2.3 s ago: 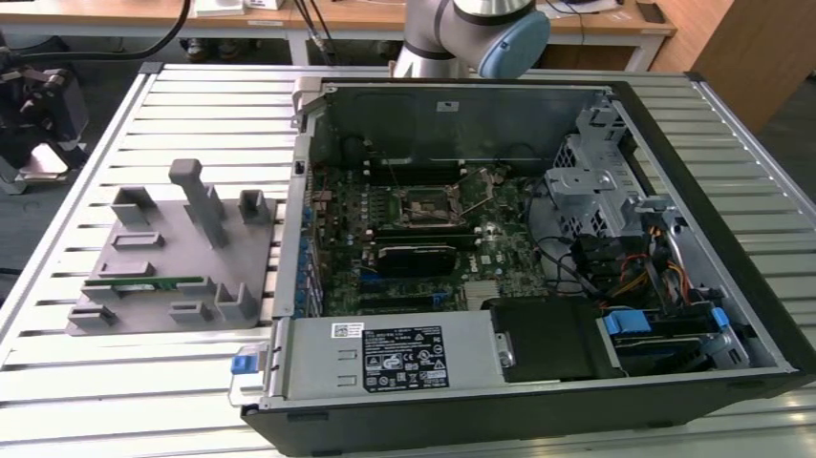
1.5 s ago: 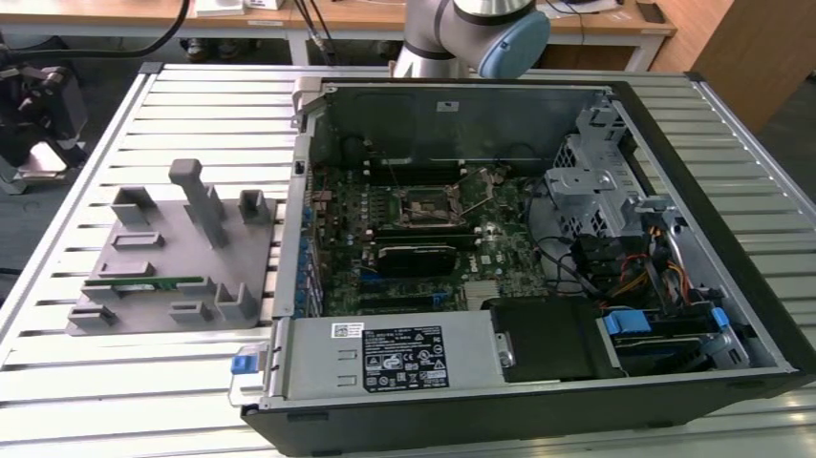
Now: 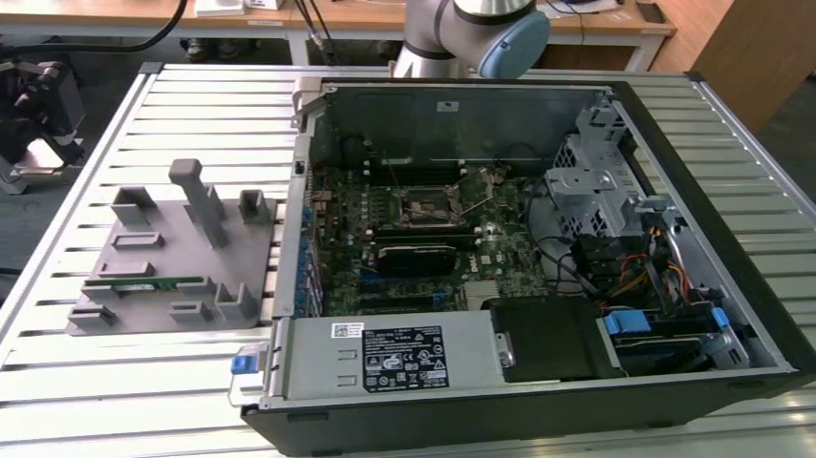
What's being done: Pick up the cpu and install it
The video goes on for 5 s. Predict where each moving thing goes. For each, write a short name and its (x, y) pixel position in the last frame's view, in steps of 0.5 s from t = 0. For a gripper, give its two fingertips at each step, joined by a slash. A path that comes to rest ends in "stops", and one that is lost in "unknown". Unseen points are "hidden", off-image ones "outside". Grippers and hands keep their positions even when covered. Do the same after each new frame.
silver square CPU: (37, 158) (36, 157) (35, 155) (35, 154) (32, 151) (29, 148) (24, 142) (19, 135) (13, 128) (8, 122) (6, 117)
gripper: (79, 166)/(33, 165) (78, 165)/(32, 164) (77, 164)/(31, 162) (76, 162)/(29, 161) (74, 160)/(28, 159) (71, 156)/(24, 155) (67, 151)/(19, 150) (63, 145)/(14, 144) (58, 138)/(8, 137) (53, 131)/(2, 130) (47, 124)/outside

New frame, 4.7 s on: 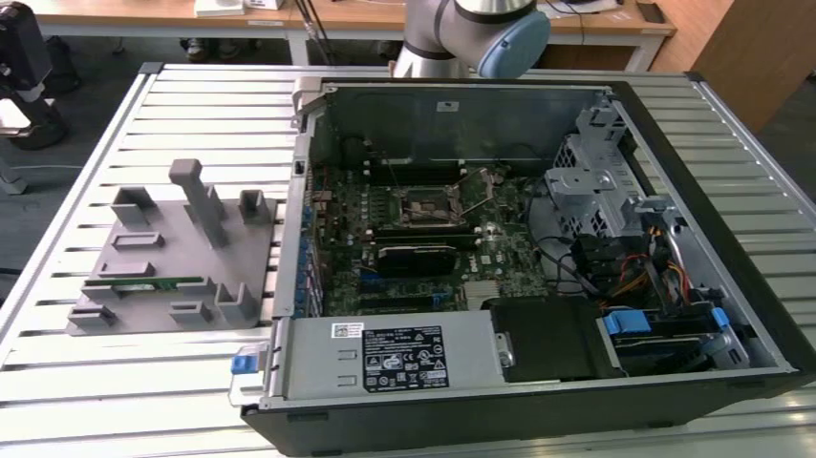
silver square CPU: (5, 118) (6, 116) (13, 114) (23, 113) (33, 114) (43, 114) (53, 114) (62, 114) (69, 114) (75, 115) (80, 115)
gripper: (50, 127)/outside (49, 124)/outside (58, 124)/(6, 122) (67, 124)/(16, 122) (76, 124)/(25, 122) (89, 124)/(38, 123) (99, 124)/(49, 123) (106, 124)/(56, 123) (112, 125)/(62, 123) (117, 125)/(67, 123) (122, 125)/(72, 123)

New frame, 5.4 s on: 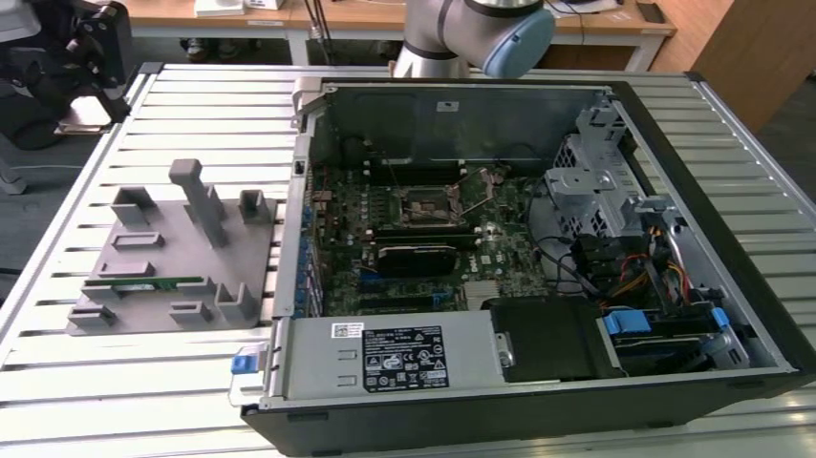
silver square CPU: (84, 116) (91, 116) (97, 116) (103, 116) (110, 116) (116, 116) (122, 117) (129, 117) (135, 117) (140, 117) (146, 117)
gripper: (126, 125)/(77, 123) (132, 125)/(82, 124) (137, 125)/(87, 124) (143, 125)/(93, 124) (149, 126)/(100, 124) (155, 126)/(106, 124) (161, 126)/(112, 125) (166, 126)/(117, 125) (172, 126)/(123, 125) (177, 126)/(128, 125) (182, 127)/(134, 125)

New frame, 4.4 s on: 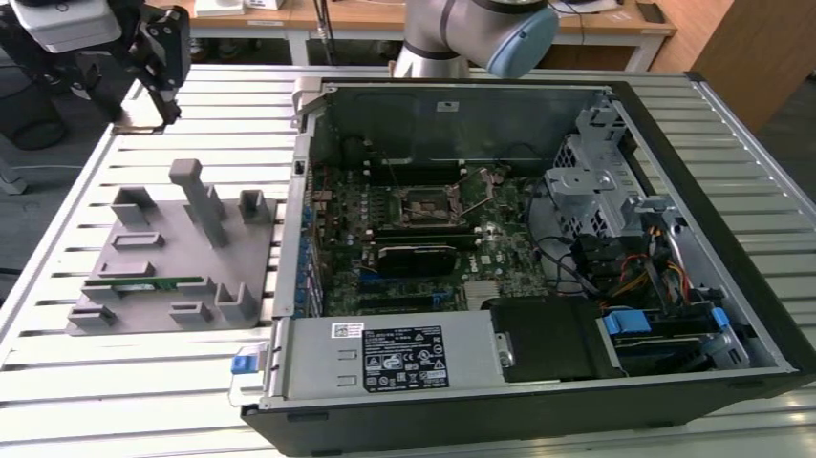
silver square CPU: (139, 117) (144, 117) (150, 117) (156, 117) (160, 117) (164, 118) (169, 118) (173, 118) (179, 118) (184, 118) (188, 118)
gripper: (176, 126)/(127, 125) (181, 127)/(133, 125) (186, 127)/(138, 125) (191, 127)/(143, 125) (196, 127)/(148, 126) (200, 127)/(152, 126) (204, 128)/(156, 126) (208, 128)/(160, 126) (214, 128)/(166, 126) (218, 128)/(170, 127) (222, 128)/(174, 127)

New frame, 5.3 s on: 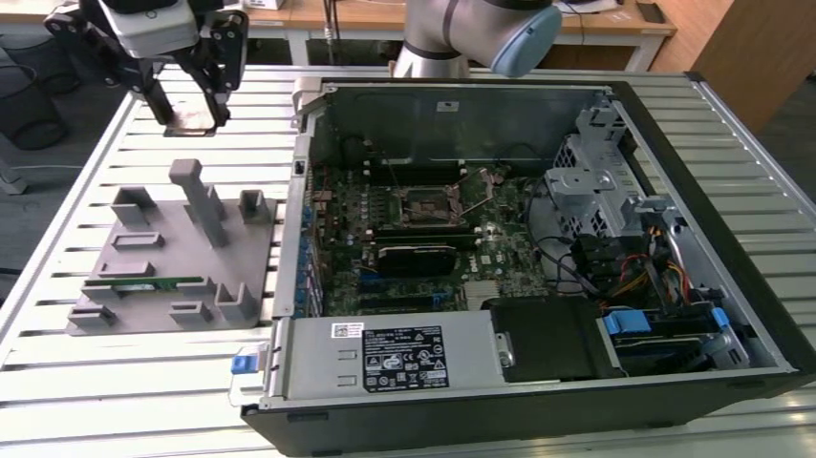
silver square CPU: (190, 118) (194, 119) (197, 120) (201, 120) (205, 120) (209, 120) (214, 120) (218, 120) (223, 120) (227, 120) (231, 121)
gripper: (224, 128)/(177, 127) (228, 129)/(181, 127) (232, 129)/(184, 127) (235, 129)/(188, 127) (239, 129)/(192, 128) (243, 129)/(196, 128) (246, 129)/(199, 128) (250, 130)/(203, 128) (254, 130)/(207, 128) (258, 130)/(211, 128) (262, 130)/(215, 129)

